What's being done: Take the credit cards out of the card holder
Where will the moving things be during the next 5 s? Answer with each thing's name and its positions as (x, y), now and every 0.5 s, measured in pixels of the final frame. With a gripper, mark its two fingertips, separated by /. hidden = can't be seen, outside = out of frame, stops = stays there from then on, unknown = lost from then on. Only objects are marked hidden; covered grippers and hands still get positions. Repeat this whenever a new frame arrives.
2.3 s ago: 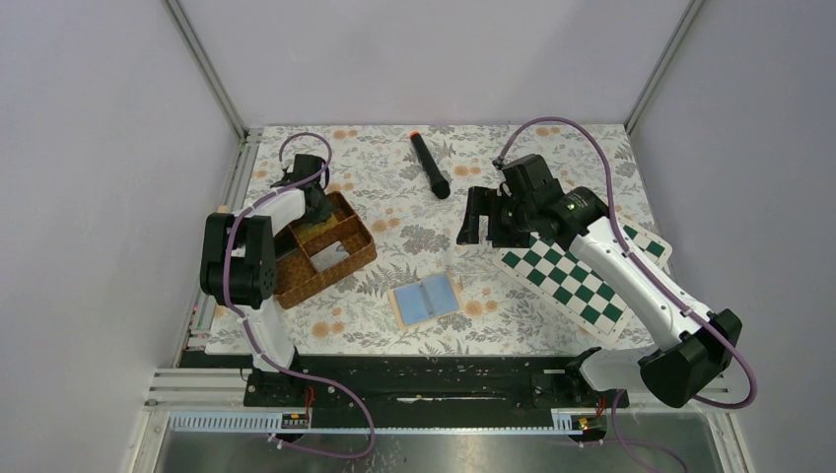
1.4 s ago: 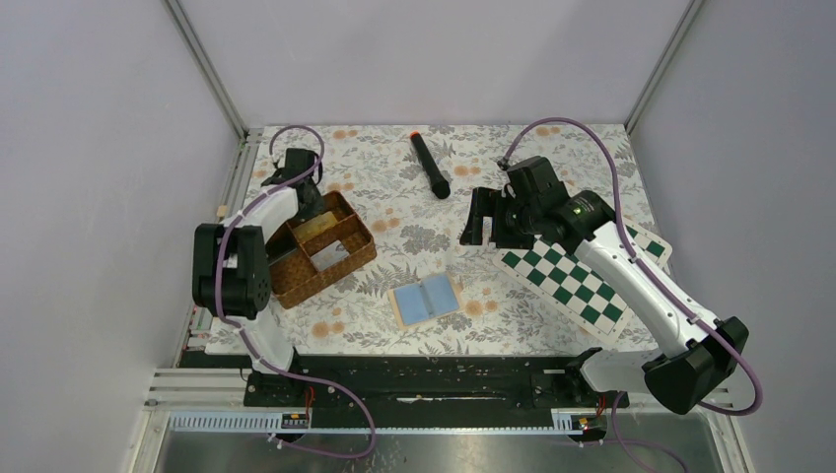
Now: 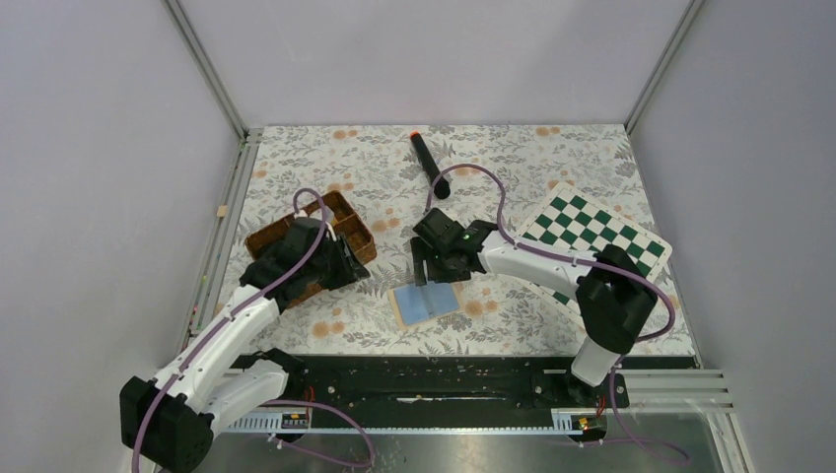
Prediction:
robot's left gripper: (360, 276)/(368, 273) (374, 290)/(383, 288) (395, 304)/(401, 302) (404, 305)/(408, 304) (405, 304)/(409, 303) (406, 305)/(410, 304) (405, 307)/(409, 306) (403, 309)/(407, 307) (398, 310)/(403, 309) (386, 304)/(392, 302) (393, 309)/(397, 307)
robot's right gripper: (420, 282)/(448, 279) (430, 287)/(457, 281) (438, 297)/(460, 291) (432, 288)/(456, 284) (436, 296)/(460, 292) (436, 296)/(455, 294) (423, 292)/(440, 291) (415, 291)/(429, 292) stops

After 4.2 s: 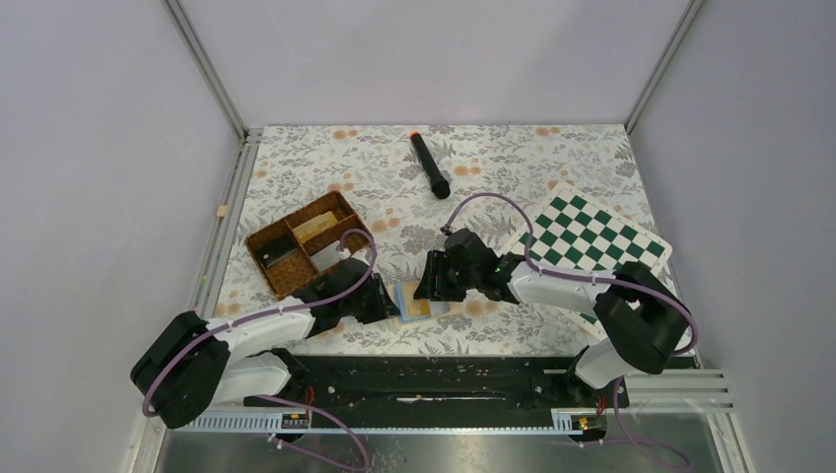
yellow credit card: (417, 299) (417, 299) (418, 299) (418, 299) (417, 299) (425, 298) (434, 297) (431, 301) (432, 301) (433, 298) (441, 291)
robot's left gripper: (394, 313)/(399, 311) (388, 306)/(393, 304) (398, 306)/(403, 305) (401, 308)/(405, 307) (400, 309)/(404, 308) (396, 313)/(401, 312) (392, 314)/(398, 313) (401, 312)/(407, 310) stops
robot's right gripper: (415, 296)/(430, 297) (417, 297)/(429, 298) (418, 292)/(429, 294) (419, 295)/(427, 297) (423, 298)/(425, 298) (436, 295)/(436, 295) (443, 291)/(443, 291) (443, 299)/(445, 300) (439, 294)/(443, 296) (440, 296)/(440, 296) (453, 283)/(453, 283)

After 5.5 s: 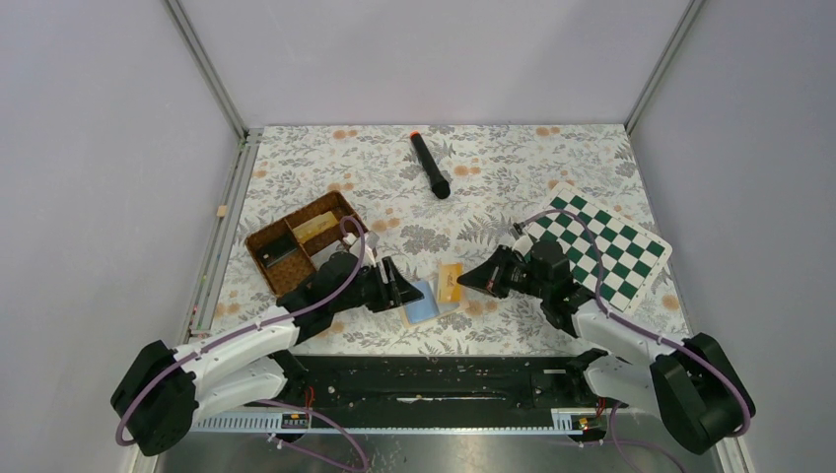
yellow credit card: (449, 284) (449, 284) (448, 290) (438, 314) (440, 320) (443, 321) (432, 307) (431, 278) stops
robot's left gripper: (409, 298)/(422, 294) (430, 292)/(439, 288) (442, 291)/(442, 291) (429, 314)/(429, 314) (431, 319)/(431, 319) (432, 318)/(432, 318) (412, 294)/(420, 293) (412, 288)/(418, 286) (412, 282)/(416, 281) (414, 281)/(416, 280) (417, 277)/(417, 277)
robot's right gripper: (458, 279)/(458, 279) (457, 280)/(457, 280) (454, 286)/(457, 290) (444, 282)/(448, 282) (446, 296)/(447, 296) (446, 299)/(446, 299) (442, 285)/(442, 285) (441, 261)/(441, 261) (445, 261)/(445, 261) stops

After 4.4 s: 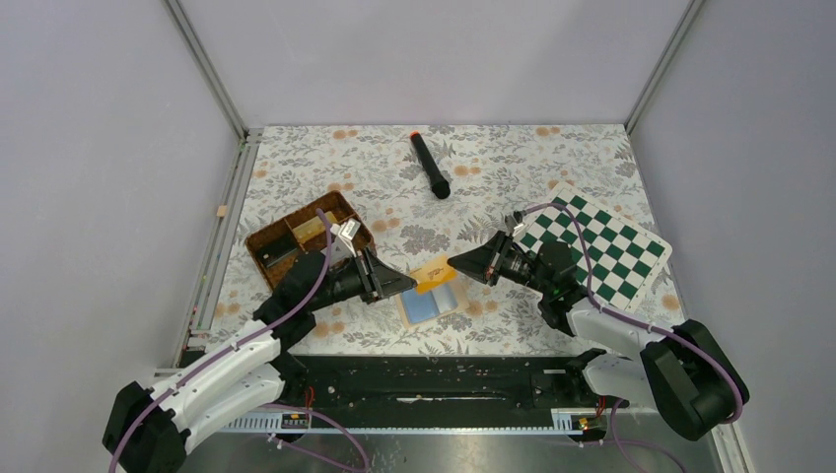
yellow credit card: (434, 274) (431, 273) (419, 263) (348, 218) (320, 216) (317, 220) (316, 221) stops
robot's left gripper: (413, 282)/(416, 280) (416, 279)/(417, 278) (408, 270)/(408, 270) (336, 215)/(336, 215) (313, 217)/(313, 217) (309, 221)/(309, 221) (313, 219)/(313, 219) (314, 220)/(314, 220) (310, 221)/(311, 220) (299, 227)/(303, 224) (294, 215)/(300, 210)
robot's right gripper: (448, 260)/(448, 260) (449, 259)/(449, 259) (450, 255)/(453, 267) (458, 273)/(473, 281) (470, 293)/(491, 304) (464, 263)/(491, 269) (461, 257)/(489, 264) (459, 257)/(488, 265) stops

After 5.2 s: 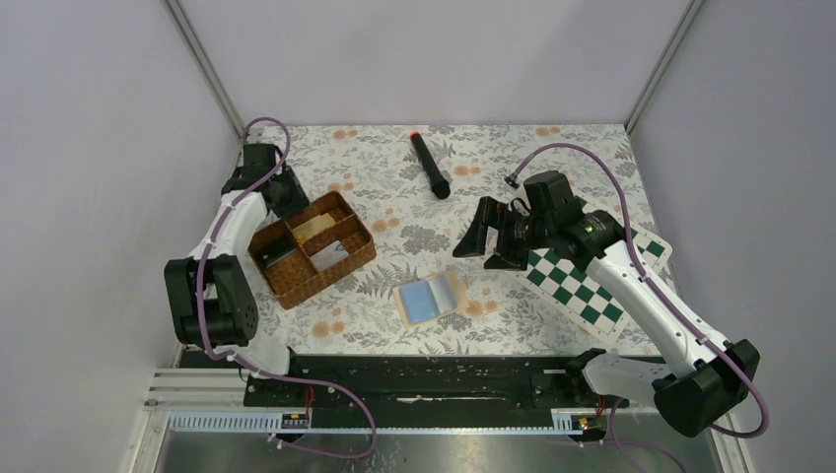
robot's left gripper: (303, 209)/(310, 205) (314, 218)/(320, 216) (324, 225)/(327, 224) (315, 227)/(318, 226) (312, 223)/(315, 222) (322, 227)/(322, 227) (315, 223)/(315, 223) (314, 200)/(317, 199) (359, 214)/(380, 212) (347, 264)/(378, 266) (348, 278)/(378, 281)
robot's right gripper: (455, 253)/(483, 264) (451, 246)/(480, 258) (452, 243)/(481, 254) (453, 243)/(483, 254) (456, 241)/(485, 252) (454, 242)/(484, 253) (452, 238)/(482, 249) (457, 242)/(487, 253) (483, 268)/(515, 278) (507, 293)/(538, 300) (508, 298)/(534, 305)

